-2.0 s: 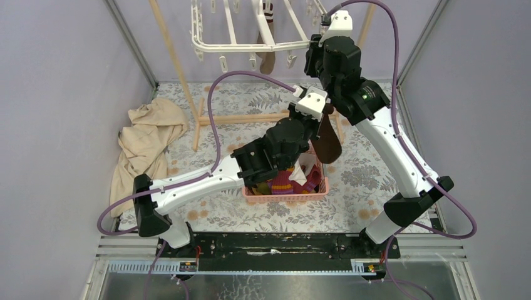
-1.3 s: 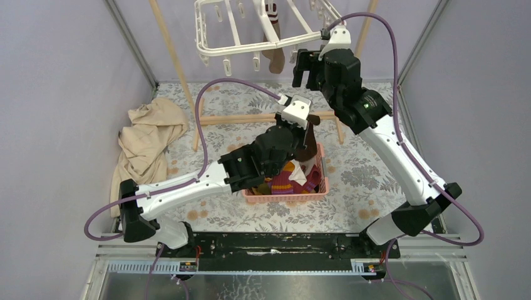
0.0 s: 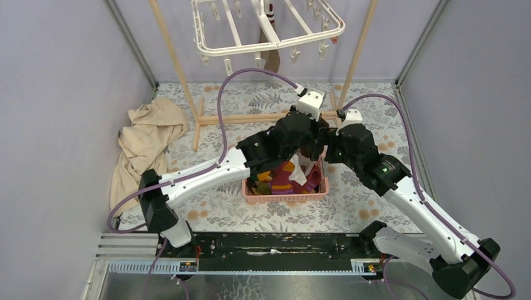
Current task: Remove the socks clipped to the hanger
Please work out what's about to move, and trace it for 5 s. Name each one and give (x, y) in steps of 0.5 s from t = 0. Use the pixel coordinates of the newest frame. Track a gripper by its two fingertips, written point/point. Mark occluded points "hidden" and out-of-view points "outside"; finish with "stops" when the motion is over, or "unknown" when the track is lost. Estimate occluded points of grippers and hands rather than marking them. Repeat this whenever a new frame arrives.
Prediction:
dark brown sock: (314, 140) (319, 146) (317, 156) (312, 166) (306, 176) stops
robot's left gripper: (314, 118)/(314, 118) (318, 128)/(318, 128) (309, 148)/(309, 148) (299, 170)/(299, 170) (291, 170)/(297, 171) (271, 160)/(293, 164) (242, 175)/(262, 177) (240, 180)/(262, 181) (239, 181)/(260, 182) (234, 183)/(254, 186) (234, 187)/(255, 190)
robot's right gripper: (308, 147)/(332, 147) (315, 156)/(339, 156) (315, 173)/(336, 170) (316, 176)/(337, 173) (315, 176)/(336, 173) (307, 177)/(328, 178) (292, 161)/(313, 160) (280, 175)/(298, 172) (280, 171)/(301, 167) (298, 159)/(321, 157) (311, 146)/(334, 146)

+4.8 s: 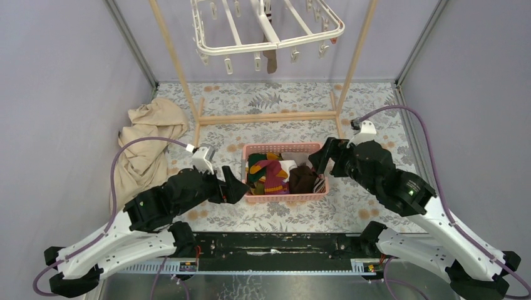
white clip hanger: (265, 20) (265, 20) (265, 20) (265, 20) (265, 20) (256, 15) (245, 13) (226, 19) (234, 19) (243, 18) (242, 18)
tan sock with striped cuff: (270, 38) (268, 37) (269, 38) (268, 37) (270, 37) (267, 39) (281, 37) (263, 45) (284, 34) (267, 45) (273, 41)
robot's left gripper: (230, 185)/(250, 188) (239, 186)/(260, 189) (242, 181)/(264, 185) (241, 180)/(263, 184) (240, 180)/(262, 183) (240, 180)/(262, 184) (239, 181)/(261, 185) (239, 181)/(261, 185) (237, 166)/(260, 169) (238, 81)/(254, 80) (220, 52)/(227, 50)
robot's right gripper: (310, 156)/(332, 156) (315, 116)/(338, 115) (316, 66)/(336, 67) (313, 48)/(329, 49) (314, 42)/(317, 42) (295, 47)/(298, 46) (261, 56)/(265, 53) (240, 70)/(244, 67) (251, 73)/(255, 70) (272, 65)/(276, 62) (273, 67)/(278, 64)

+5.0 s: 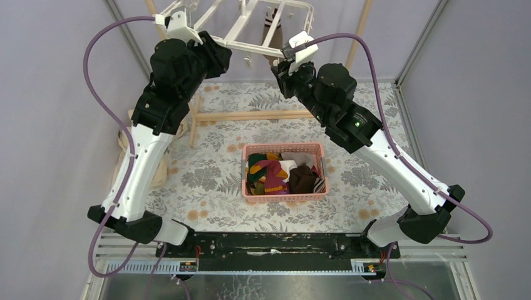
white clip hanger: (241, 18) (248, 18) (252, 19) (251, 20) (248, 19) (243, 17) (242, 20) (242, 19) (242, 19) (245, 20) (255, 20)
tan sock with striped cuff: (273, 41) (282, 48) (300, 44) (289, 54) (298, 51) (285, 61) (292, 47) (287, 57) (296, 47) (291, 53) (306, 55)
robot's left gripper: (219, 51)/(227, 49) (208, 48)/(214, 46) (204, 45)/(209, 42) (192, 33)/(197, 30) (187, 34)/(192, 30) (182, 34)/(187, 30) (181, 36)/(187, 31) (182, 36)/(187, 32) (183, 37)/(188, 33) (186, 38)/(191, 34) (182, 42)/(193, 34)
robot's right gripper: (273, 67)/(277, 65) (257, 81)/(274, 66) (290, 72)/(312, 60) (316, 60)/(338, 56) (323, 61)/(343, 60) (321, 60)/(337, 58) (314, 53)/(328, 50) (311, 39)/(323, 37) (308, 34)/(318, 32) (302, 35)/(305, 34) (317, 34)/(320, 33)

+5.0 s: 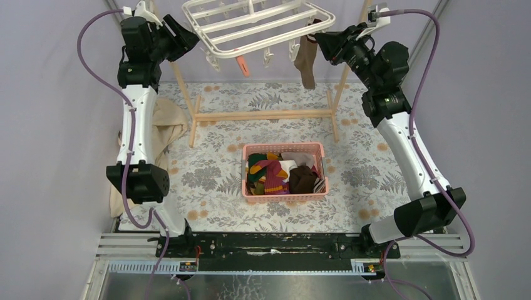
white clip hanger: (256, 20) (252, 19) (249, 17) (239, 16) (225, 15) (223, 16) (227, 16) (239, 14) (242, 15) stops
tan sock with striped cuff: (307, 55) (304, 60) (301, 68) (293, 78) (278, 70) (277, 79) (279, 78) (285, 81) (286, 82) (281, 89) (278, 86)
robot's left gripper: (182, 42)/(193, 35) (178, 48)/(190, 40) (176, 53)/(188, 45) (161, 69)/(176, 59) (162, 71)/(176, 61) (157, 53)/(169, 46) (164, 38)/(173, 32) (172, 39)/(180, 33) (176, 46)/(184, 41) (179, 48)/(186, 43) (181, 49)/(188, 44)
robot's right gripper: (317, 34)/(320, 33) (311, 41)/(315, 40) (284, 46)/(288, 44) (259, 51)/(263, 48) (239, 56)/(243, 53) (241, 58)/(245, 55) (241, 62)/(245, 59) (243, 57)/(248, 53) (223, 69)/(236, 55) (253, 99)/(273, 82) (302, 89)/(322, 83)

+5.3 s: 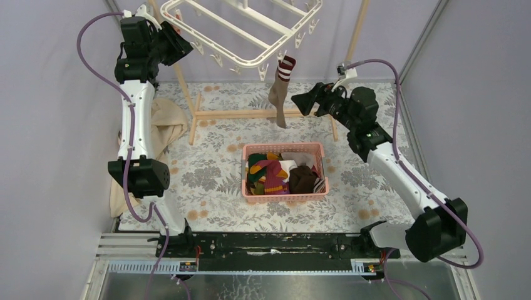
tan sock with striped cuff: (280, 89) (272, 87) (279, 86) (297, 86) (305, 90) (299, 98) (270, 105) (244, 103) (217, 101) (223, 103) (238, 106)
robot's left gripper: (181, 49)/(188, 44) (180, 49)/(188, 44) (180, 53)/(188, 47) (180, 62)/(193, 55) (196, 78)/(216, 71) (202, 86)/(220, 81) (199, 91)/(220, 85) (186, 98)/(209, 91) (165, 105)/(190, 94) (166, 106)/(190, 95) (190, 100)/(210, 90)
robot's right gripper: (293, 97)/(309, 93) (279, 89)/(293, 86) (272, 101)/(276, 100) (290, 92)/(291, 91) (302, 97)/(303, 97) (295, 110)/(295, 109) (263, 116)/(264, 116) (216, 112)/(216, 111) (190, 108)/(190, 107) (197, 119)/(197, 119) (234, 114)/(234, 114)

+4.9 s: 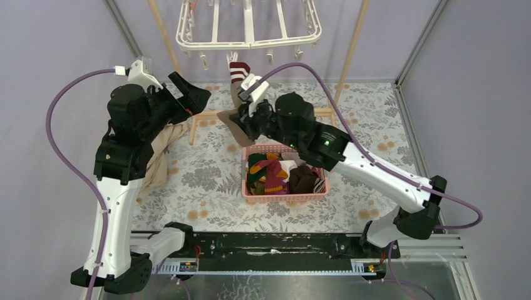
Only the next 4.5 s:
tan sock with striped cuff: (236, 106) (247, 109) (257, 109) (264, 109) (268, 109) (271, 106) (273, 104) (272, 103) (271, 100) (265, 95)
robot's left gripper: (187, 101)/(208, 92) (220, 91)/(239, 83) (238, 80)/(260, 71) (250, 72)/(270, 64) (250, 69)/(272, 61) (231, 87)/(252, 81) (243, 125)/(260, 124) (260, 119)/(275, 123) (273, 120)/(273, 121) (273, 109)/(273, 109)
robot's right gripper: (231, 116)/(231, 116) (245, 124)/(245, 124) (253, 122)/(253, 122) (259, 119)/(259, 119) (262, 121)/(262, 121) (269, 115)/(270, 115) (268, 115)/(268, 115) (266, 110)/(266, 110) (266, 110)/(268, 109) (275, 99)/(295, 92)

